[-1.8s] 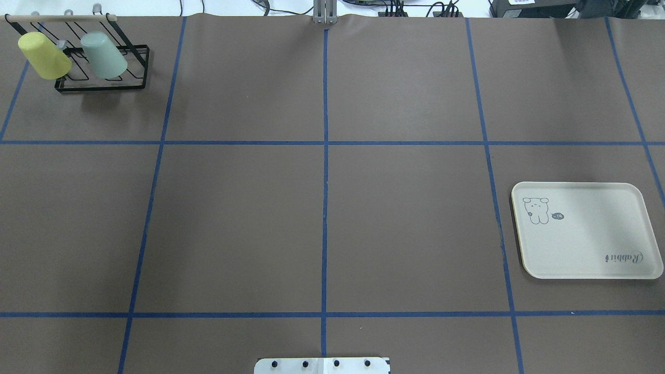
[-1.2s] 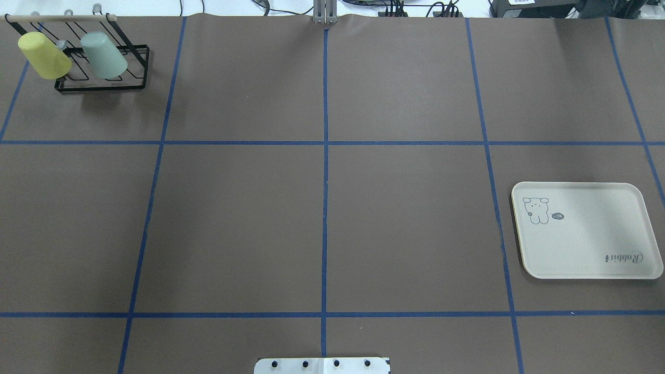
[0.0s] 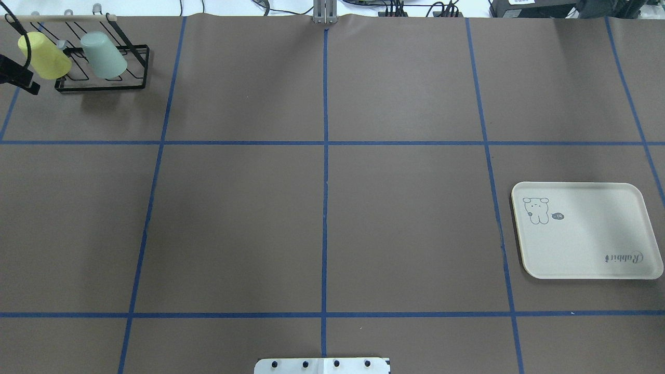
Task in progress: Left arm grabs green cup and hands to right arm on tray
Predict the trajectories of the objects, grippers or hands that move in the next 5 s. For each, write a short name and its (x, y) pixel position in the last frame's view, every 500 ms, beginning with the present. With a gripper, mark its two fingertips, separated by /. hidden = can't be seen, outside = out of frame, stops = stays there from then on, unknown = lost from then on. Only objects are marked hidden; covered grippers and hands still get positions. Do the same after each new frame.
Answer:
pale green cup: (104, 55) (104, 55) (104, 55) (104, 55) (104, 55) (104, 55) (104, 55) (98, 55) (79, 59) (70, 60) (114, 68)
black wire cup rack: (85, 54) (85, 54) (85, 54) (85, 54) (85, 54) (85, 54) (85, 54) (87, 56) (90, 63) stops
robot's left gripper: (19, 74)/(60, 80) (56, 60)/(95, 66) (74, 59)/(113, 60) (77, 60)/(116, 60) (75, 52)/(114, 54) (76, 48)/(116, 50) (81, 48)/(116, 50) (86, 44)/(113, 45) (58, 52)/(86, 52) (39, 50)/(71, 48) (77, 62)/(106, 49)
robot's right gripper: outside (656, 154)/outside (650, 156)/outside (648, 157)/outside (647, 158)/outside (646, 159)/outside (646, 159)/outside (644, 160)/outside (639, 163)/outside (633, 161)/outside (592, 151)/(626, 145)

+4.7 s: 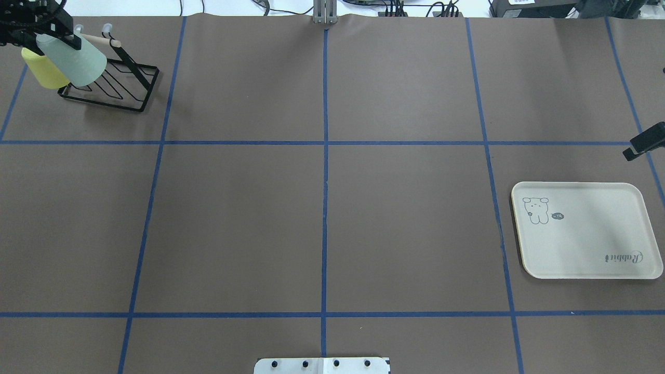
pale green cup: (73, 58) (142, 75) (200, 87) (257, 98) (240, 92) (240, 88) (254, 94) (254, 110) (249, 124) (250, 129) (258, 135)
robot's left gripper: (45, 50)/(77, 45) (113, 74)/(141, 56) (195, 108)/(219, 79) (247, 109)/(261, 70) (233, 105)/(233, 60) (221, 110)/(217, 64) (242, 119)/(240, 71) (239, 136)/(237, 87) (232, 150)/(233, 100) (233, 153)/(234, 102) (241, 158)/(242, 107)
robot's right gripper: (626, 157)/(662, 149) (550, 146)/(583, 144) (435, 136)/(467, 149) (362, 147)/(387, 173) (346, 141)/(361, 176) (318, 134)/(330, 178) (298, 147)/(311, 191) (297, 146)/(310, 191) (299, 141)/(311, 187) (300, 136)/(310, 183) (299, 132)/(309, 179)

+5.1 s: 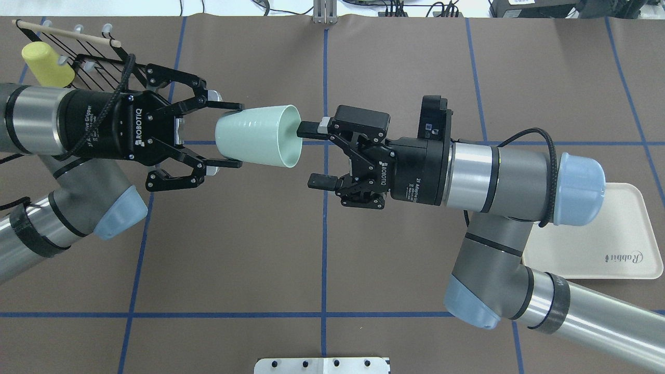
pale green cup: (260, 136) (269, 138) (276, 137) (282, 146) (291, 143) (300, 139) (362, 135) (491, 123) (581, 143) (614, 189) (608, 208)
robot's left gripper: (243, 160)/(245, 109) (255, 162)/(257, 111) (260, 162)/(262, 111) (267, 171)/(269, 120) (257, 183)/(259, 112) (235, 173)/(234, 96) (220, 128)/(214, 55) (208, 110)/(215, 43) (202, 118)/(218, 59) (188, 119)/(211, 67) (189, 122)/(213, 70)
robot's right gripper: (299, 132)/(309, 179) (296, 134)/(305, 178) (292, 146)/(296, 169) (293, 147)/(296, 168) (298, 156)/(298, 160) (320, 157)/(320, 159) (389, 153)/(389, 155) (493, 130)/(494, 131) (596, 156)/(597, 156) (627, 207)/(628, 208) (617, 211)/(618, 211)

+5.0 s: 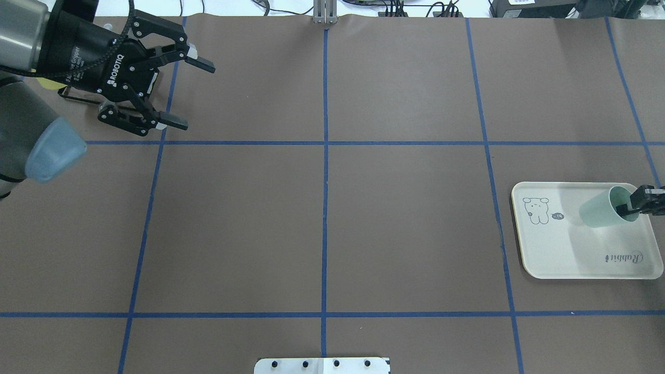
pale green cup: (608, 208) (606, 208) (607, 216) (609, 223) stops
robot's left gripper: (189, 122)/(213, 70) (190, 123)/(214, 70) (190, 123)/(215, 70) (190, 124)/(216, 70) (190, 124)/(215, 70) (172, 124)/(201, 79) (78, 123)/(107, 96) outside/(11, 116) outside outside outside
robot's right gripper: (617, 211)/(618, 212) (614, 213)/(616, 214) (618, 221)/(619, 221) (615, 224)/(628, 226) (620, 219)/(656, 225) (643, 196)/outside outside outside outside outside outside

